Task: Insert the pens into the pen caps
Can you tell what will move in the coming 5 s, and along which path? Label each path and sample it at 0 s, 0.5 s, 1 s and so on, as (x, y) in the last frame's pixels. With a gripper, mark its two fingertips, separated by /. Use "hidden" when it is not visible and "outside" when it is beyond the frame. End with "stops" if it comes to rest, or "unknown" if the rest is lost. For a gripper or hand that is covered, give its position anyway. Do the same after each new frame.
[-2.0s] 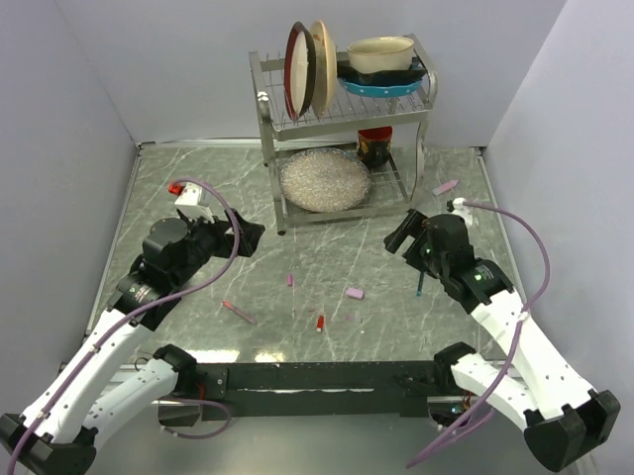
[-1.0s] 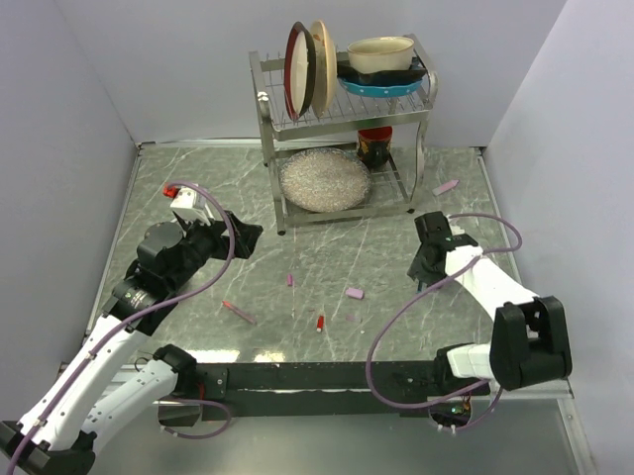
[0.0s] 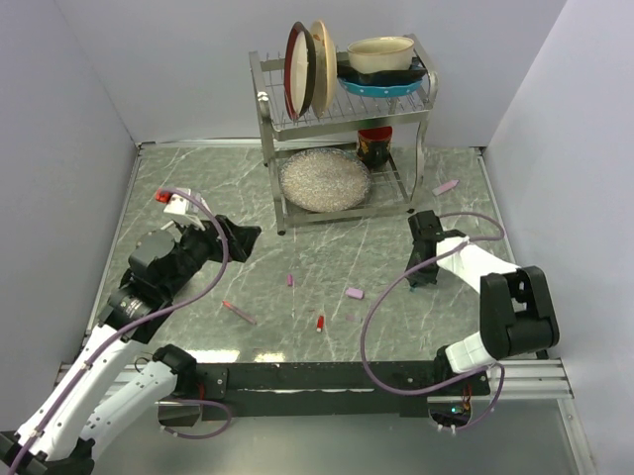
blue pen: (417, 276) hidden (335, 235) (317, 246) (316, 246) (295, 226) (276, 219) (259, 224) stops
robot's left gripper: (226, 223)/(258, 227) (257, 230)/(280, 233) (301, 254)/(309, 260) (315, 242)/(320, 247) (323, 249)/(325, 251) (318, 239)/(318, 239) (274, 233)/(275, 234) (262, 228)/(263, 228) stops
robot's right gripper: (414, 283)/(414, 283) (375, 256)/(375, 256) (334, 250)/(334, 250) (313, 264)/(313, 264) (313, 261)/(313, 261) (317, 261)/(331, 262) (420, 228)/(433, 240) (463, 224)/(466, 228) (450, 225)/(452, 227) (440, 219)/(442, 222) (416, 228)/(420, 230)

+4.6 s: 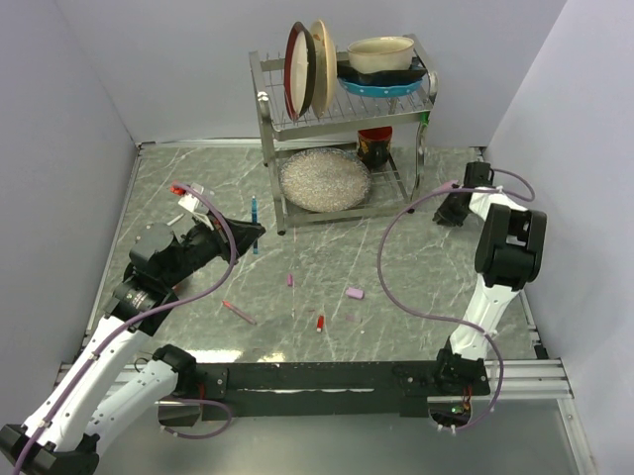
blue pen: (255, 226) (255, 226) (254, 226) (254, 226) (254, 226) (254, 226) (255, 226) (254, 226) (253, 226) (280, 264) (303, 289)
clear pen cap: (434, 234) hidden (434, 234) (434, 234) (434, 234) (434, 234) (434, 234) (431, 234) (427, 240) (384, 256) (349, 262)
robot's left gripper: (261, 227)/(262, 227) (262, 227)/(262, 228) (261, 228)/(262, 228) (260, 228)/(262, 228) (261, 228)/(262, 228) (261, 228)/(262, 228) (261, 228)/(262, 228) (260, 227)/(261, 228) (259, 227)/(260, 227) (285, 257)/(285, 258) (315, 303)/(316, 304)
robot's right gripper: (434, 219)/(437, 222) (419, 241)/(423, 243) (432, 224)/(438, 232) (434, 226)/(436, 237) (439, 227)/(440, 238) (436, 228)/(437, 237) (435, 229)/(437, 237) (432, 230)/(433, 236) (430, 237)/(430, 237) (386, 273)/(386, 273) (343, 238)/(343, 238)

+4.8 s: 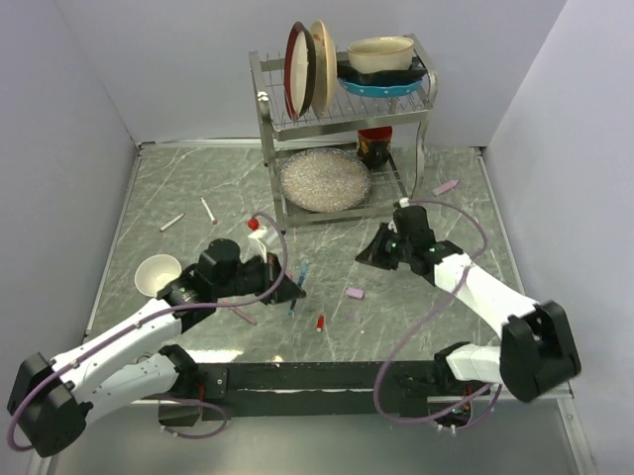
blue pen: (298, 289) (308, 289) (317, 289) (317, 286) (318, 284) (318, 284) (317, 286) (317, 287) (317, 287) (317, 289) (312, 288)
clear pen cap: (357, 265) (340, 258) (326, 252) (326, 254) (327, 253) (326, 248) (326, 248) (326, 252) (326, 256) (325, 260) (319, 260)
robot's left gripper: (303, 292)/(304, 292) (320, 300)/(320, 300) (322, 295)/(323, 296) (322, 291)/(323, 291) (323, 288)/(324, 289) (323, 290)/(324, 290) stops
robot's right gripper: (360, 258)/(360, 258) (332, 237)/(332, 237) (330, 243)/(330, 243) (328, 248)/(328, 248) (331, 243)/(331, 243) (330, 238)/(330, 238) (330, 238)/(330, 238) (330, 238)/(330, 238) (330, 248)/(330, 248) (330, 249)/(330, 249) (326, 258)/(328, 259)

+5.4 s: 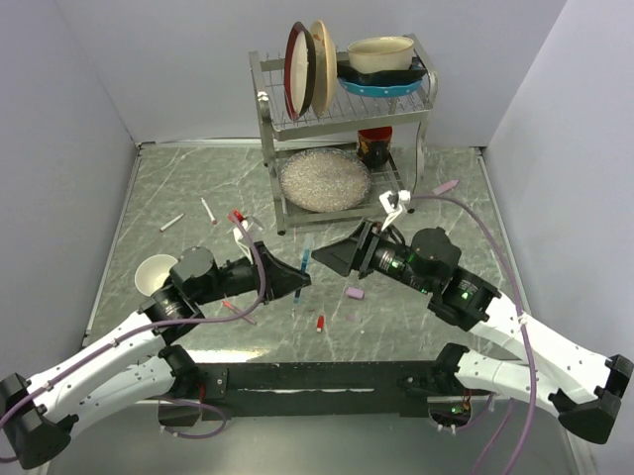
blue pen: (302, 275) (303, 284) (305, 287) (303, 284) (290, 278) (282, 265) (304, 258) (369, 278) (379, 295) (388, 297) (390, 297)
clear pen cap: (308, 243) (311, 255) (312, 257) (311, 257) (299, 252) (292, 239) (315, 232) (372, 255) (380, 272) (386, 274) (388, 275)
robot's left gripper: (309, 278)/(310, 278) (311, 285)/(311, 286) (313, 289)/(313, 289) (310, 283)/(311, 284) (293, 278)/(294, 278) (283, 268)/(283, 269) (269, 246)/(278, 258) (239, 241)/(263, 249) (234, 242)/(259, 249) (232, 241)/(258, 247) (228, 241)/(255, 247)
robot's right gripper: (313, 251)/(323, 250) (301, 240)/(307, 239) (306, 246)/(308, 246) (308, 245)/(309, 245) (294, 244)/(296, 244) (282, 231)/(283, 231) (315, 211)/(317, 211) (371, 249)/(374, 249) (380, 268)/(382, 268) (387, 264)/(398, 266) (452, 203)/(459, 212)

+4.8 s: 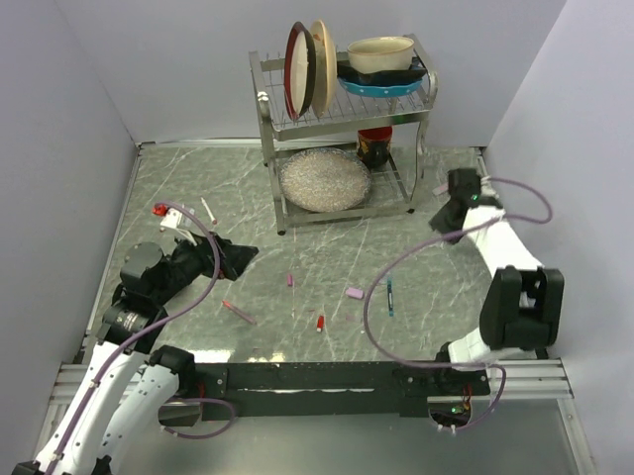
pink highlighter: (446, 187) (446, 187) (446, 187) (446, 187) (446, 187) (447, 190) (446, 201) (444, 215) (443, 227) (442, 229) (420, 245)
robot's left gripper: (229, 241)/(256, 247) (225, 241)/(253, 246) (223, 240)/(251, 244) (221, 240)/(250, 244) (220, 240)/(249, 243) (219, 240)/(248, 244) (219, 239)/(248, 243) (221, 240)/(249, 246) (221, 240)/(250, 246) (222, 240)/(250, 246) (246, 246)/(268, 252)
robot's right gripper: (435, 230)/(444, 238) (460, 185)/(465, 195) (452, 181)/(460, 194) (443, 180)/(453, 193) (438, 189)/(449, 201) (441, 195)/(447, 201) (439, 212)/(444, 216) (429, 239)/(440, 248) (440, 220)/(451, 228) (443, 223)/(448, 227) (424, 242)/(430, 246)

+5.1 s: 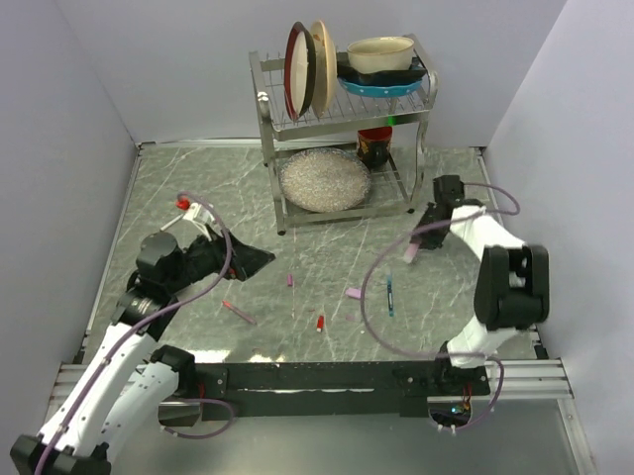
pink highlighter: (413, 249) (331, 248) (305, 245) (301, 243) (285, 235) (259, 234) (258, 236) (258, 238) (258, 238) (257, 238) (263, 242)
lilac highlighter cap: (355, 293) (355, 293) (355, 293) (355, 293) (355, 293) (355, 293) (355, 293) (355, 293) (353, 291) (353, 289) (320, 250)
robot's left gripper: (254, 249)/(273, 254) (286, 264)/(299, 265) (296, 260)/(306, 260) (304, 259)/(305, 260) (284, 246)/(286, 246) (259, 248)/(261, 248) (257, 249)/(259, 249) (258, 251)/(260, 251) (257, 251)/(259, 252) (256, 251)/(258, 251) (264, 253)/(266, 254)
robot's right gripper: (413, 242)/(418, 245) (329, 234)/(335, 237) (300, 243)/(306, 245) (299, 244)/(305, 246) (314, 248)/(327, 256) (353, 269)/(362, 283) (357, 278)/(363, 296) (356, 282)/(361, 299) (354, 286)/(358, 299) (356, 286)/(359, 292) (333, 246)/(338, 250)

